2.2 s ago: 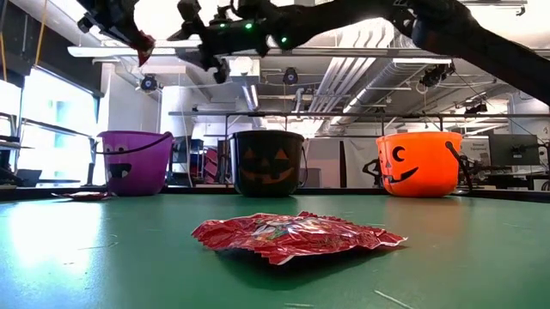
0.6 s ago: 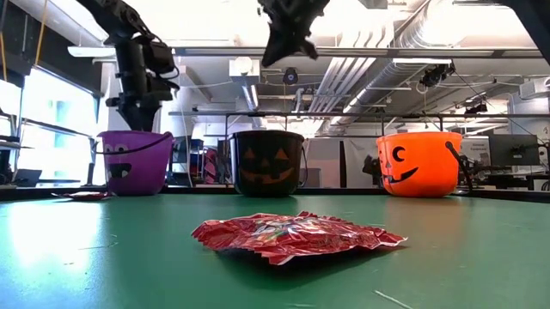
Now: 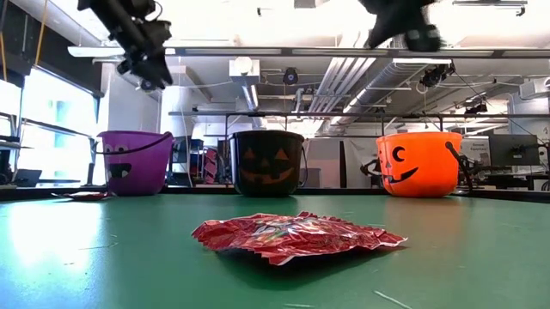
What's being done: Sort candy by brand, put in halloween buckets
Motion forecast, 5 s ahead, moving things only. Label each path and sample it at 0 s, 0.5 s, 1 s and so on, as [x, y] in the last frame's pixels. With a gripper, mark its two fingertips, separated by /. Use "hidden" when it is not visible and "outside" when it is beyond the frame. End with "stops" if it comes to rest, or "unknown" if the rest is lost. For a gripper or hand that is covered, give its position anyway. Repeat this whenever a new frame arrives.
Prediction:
robot's left gripper: [164, 90]/[171, 86] [177, 83]/[182, 78] [185, 79]/[189, 73] [188, 77]/[192, 71] [188, 77]/[192, 71] [196, 68]/[198, 60] [223, 17]/[221, 1] outside outside outside outside
robot's right gripper: [362, 51]/[362, 51] outside outside outside outside [426, 66]/[426, 66] outside outside outside outside outside

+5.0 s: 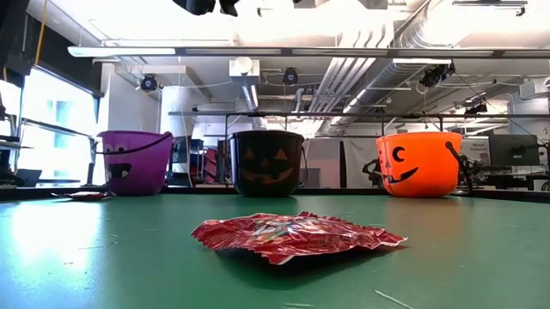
red Skittles packet: hidden hidden hidden hidden hidden [220, 44] [189, 80] [157, 116] hidden hidden hidden
robot's left gripper: outside outside outside outside outside [202, 43]/[202, 43] [153, 86]/[153, 86] [137, 118]/[137, 118] [135, 131]/[136, 131] [140, 103]/[145, 102] [110, 92]/[109, 87]
robot's right gripper: outside outside outside outside outside [308, 13]/[314, 29] stops

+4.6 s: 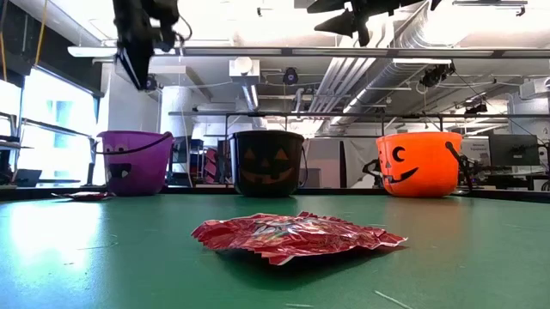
red Skittles packet: [83, 196] [83, 196] [83, 196] [83, 196] [83, 196] [83, 196] [83, 195] [119, 174] [151, 132] [154, 111] [146, 124]
robot's left gripper: [141, 92]/[144, 90] [96, 98]/[94, 94] [103, 126]/[102, 120] [135, 141]/[129, 135] [97, 175]/[90, 181] [80, 193]/[73, 204] [76, 199]/[75, 200] [115, 175]/[115, 175] [148, 113]/[148, 113] [148, 89]/[148, 89] [147, 105]/[147, 105]

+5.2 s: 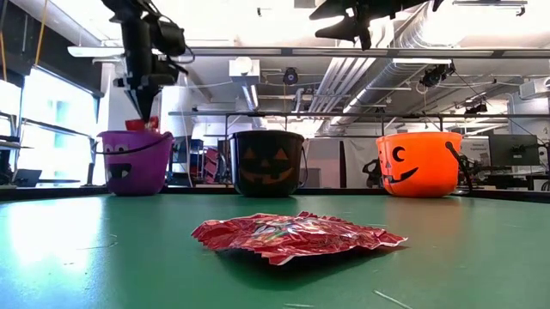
robot's left gripper: [146, 119]/[146, 119] [149, 115]/[152, 114] [129, 69]/[128, 61] [76, 45]/[66, 31] [39, 10]/outside outside outside outside outside outside outside
robot's right gripper: [308, 20]/[315, 34] [308, 21]/[315, 35] [309, 21]/[309, 23] [309, 16]/[309, 16] outside outside stops

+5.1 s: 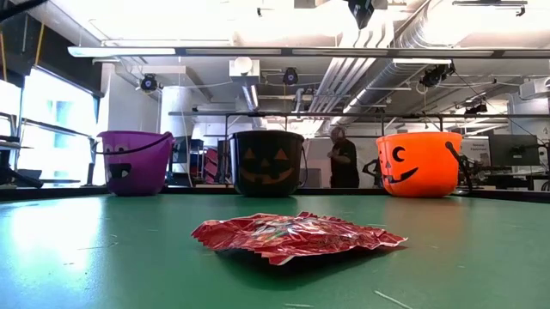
red Skittles packet: hidden hidden [102, 53] [156, 77] [152, 96] [148, 114] [145, 129] hidden hidden hidden hidden
robot's left gripper: outside outside [53, 52]/[53, 52] [143, 74]/[143, 74] [158, 79]/[158, 79] [145, 114]/[145, 114] [139, 127]/[140, 127] [148, 98]/[156, 95] [154, 52]/[160, 45] [176, 37]/[179, 27] [174, 29]/[174, 17]
robot's right gripper: outside outside outside outside outside outside [313, 4]/[313, 4] [315, 5]/[316, 14] outside/[325, 4] [346, 18]/[349, 40] outside/[410, 54]

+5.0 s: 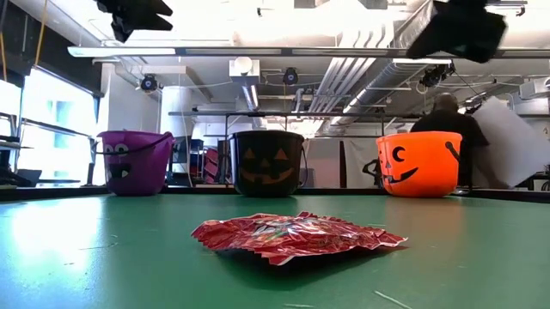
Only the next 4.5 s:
red Skittles packet: [294, 236] [294, 236] [294, 236] [294, 236] [284, 202] [259, 146] [188, 22] [185, 2] [179, 0] [177, 1]
robot's left gripper: [174, 29]/[174, 17] [166, 15]/[164, 0] [160, 15]/outside [152, 11]/outside [152, 11]/outside outside [128, 35]/outside [146, 21]/outside [138, 1]/outside outside
robot's right gripper: outside/[410, 54] [450, 30]/[402, 102] [289, 178]/[302, 179] [352, 232]/[347, 213] [364, 280]/[361, 269] [308, 158]/[309, 158] [211, 29]/[211, 29] [195, 8]/[195, 8] [189, 3]/[190, 3] outside/[187, 1]

